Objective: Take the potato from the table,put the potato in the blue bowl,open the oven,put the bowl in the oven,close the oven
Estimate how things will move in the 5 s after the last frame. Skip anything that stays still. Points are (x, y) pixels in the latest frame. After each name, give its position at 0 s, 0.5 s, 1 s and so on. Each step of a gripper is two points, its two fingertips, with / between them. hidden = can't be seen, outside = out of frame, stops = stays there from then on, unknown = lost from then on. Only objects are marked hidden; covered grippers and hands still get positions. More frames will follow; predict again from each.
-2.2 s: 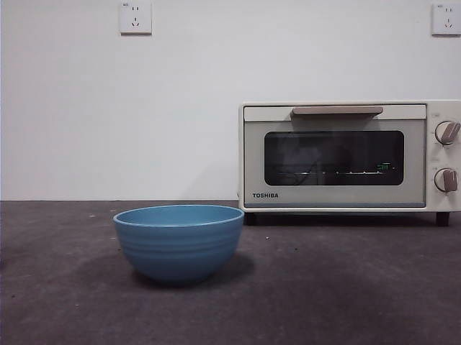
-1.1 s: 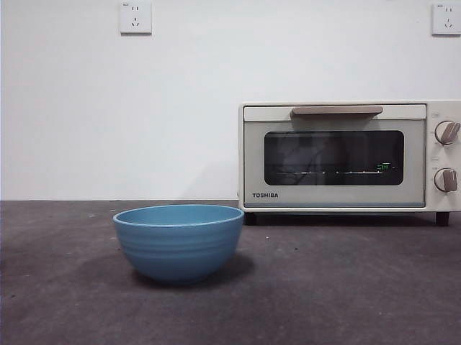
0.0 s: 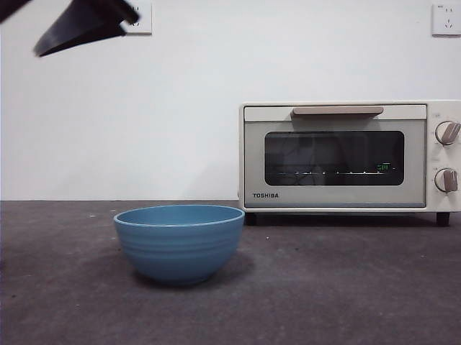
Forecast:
orange-brown potato: hidden hidden hidden hidden hidden (78, 54) (156, 55) (206, 133) (195, 178) (181, 196) (173, 229)
right gripper: (0, 24)/(36, 55) (0, 105)/(2, 141) (0, 164)/(0, 196) (0, 199)/(0, 225) (0, 174)/(11, 195) (70, 44)/(107, 63) (148, 49)/(195, 66) (200, 128)/(251, 146) (185, 177)/(238, 188) (163, 186)/(227, 198) (180, 130)/(253, 150)

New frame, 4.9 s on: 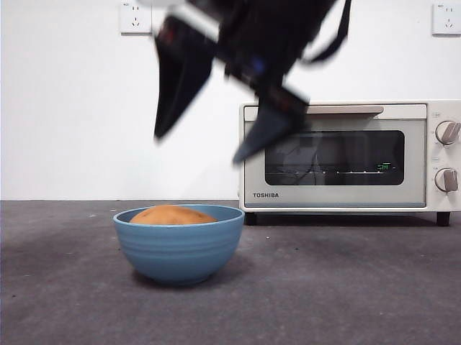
oven door with glass window: (334, 155) (334, 155) (334, 155) (334, 155) (334, 155) (334, 155) (335, 155) (343, 161) (352, 189) (356, 213) (356, 216)
left gripper: outside (69, 23)/(72, 20) (182, 58)/(185, 56) (289, 59)/(292, 56) (325, 89)/(327, 86) (318, 105)/(321, 102) (318, 108)/(322, 105) (349, 128)/(354, 125) (373, 188)/(378, 185) (380, 199)/(384, 196) (384, 155)/(388, 152)
right gripper: (158, 139)/(236, 162) (343, 67)/(378, 67) outside outside outside outside outside outside outside outside outside

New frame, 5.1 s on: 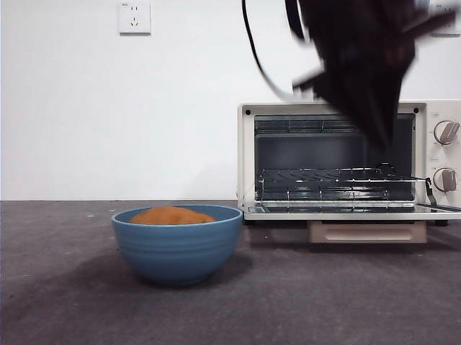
orange-brown potato: (173, 229) (173, 229) (173, 229) (173, 229) (173, 229) (173, 229) (173, 229) (179, 227) (205, 195) (278, 151) (335, 141)
blue bowl: (179, 242) (179, 242) (179, 242) (179, 242) (179, 242) (179, 242) (179, 242) (185, 241) (212, 207) (287, 161) (340, 149)
right gripper: outside outside outside outside outside (230, 94)/(269, 115) (219, 186)/(272, 203) (240, 218)/(268, 230) (265, 203)/(270, 208) (330, 159)/(334, 162) (376, 150)/(380, 153)

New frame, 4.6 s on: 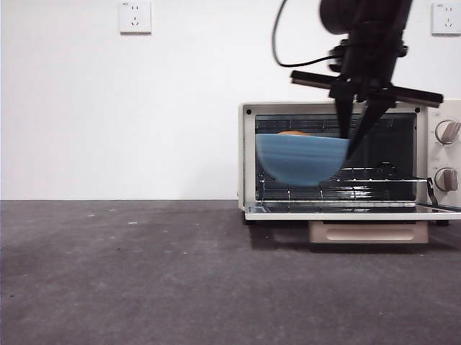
orange-brown potato: (293, 147) (341, 140) (349, 146) (342, 149) (338, 151) stops
blue bowl: (302, 157) (346, 148) (351, 153) (344, 157) stops
left gripper: outside outside outside outside outside outside outside outside (223, 148)/(226, 144) (234, 215)/(237, 211) (244, 230)/(247, 227)
right gripper: (344, 156)/(347, 159) (381, 150)/(385, 153) (385, 156)/(389, 158) (374, 150)/(400, 160) (366, 125)/(399, 135) (378, 72)/(401, 77) outside outside outside outside outside

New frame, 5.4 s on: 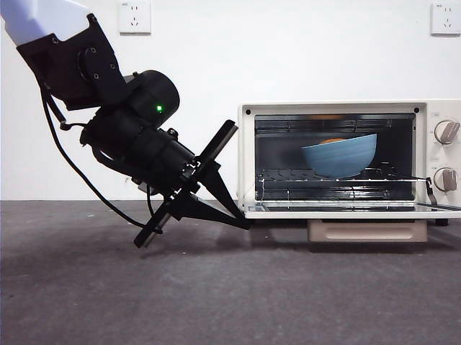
blue bowl: (341, 157) (340, 153) (338, 147) stops
oven door with glass window: (356, 214) (355, 203) (348, 174) (338, 156) (333, 155) stops
left gripper: (247, 229)/(250, 226) (254, 218)/(257, 214) (270, 173)/(273, 170) (280, 130)/(282, 127) (270, 124)/(272, 121) (257, 72)/(259, 70) outside outside outside outside outside

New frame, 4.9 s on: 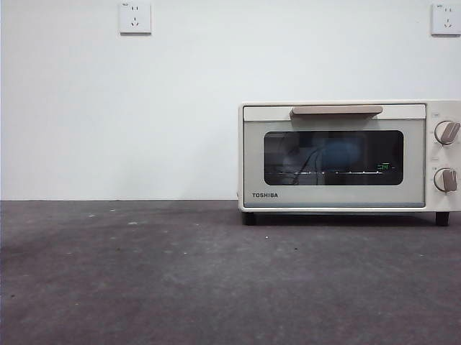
right gripper: outside (448, 39)/(453, 40) (418, 65)/(421, 67) (374, 33)/(376, 35) (370, 27)/(373, 29) (370, 27)/(373, 29) (371, 27)/(374, 29) outside outside outside outside

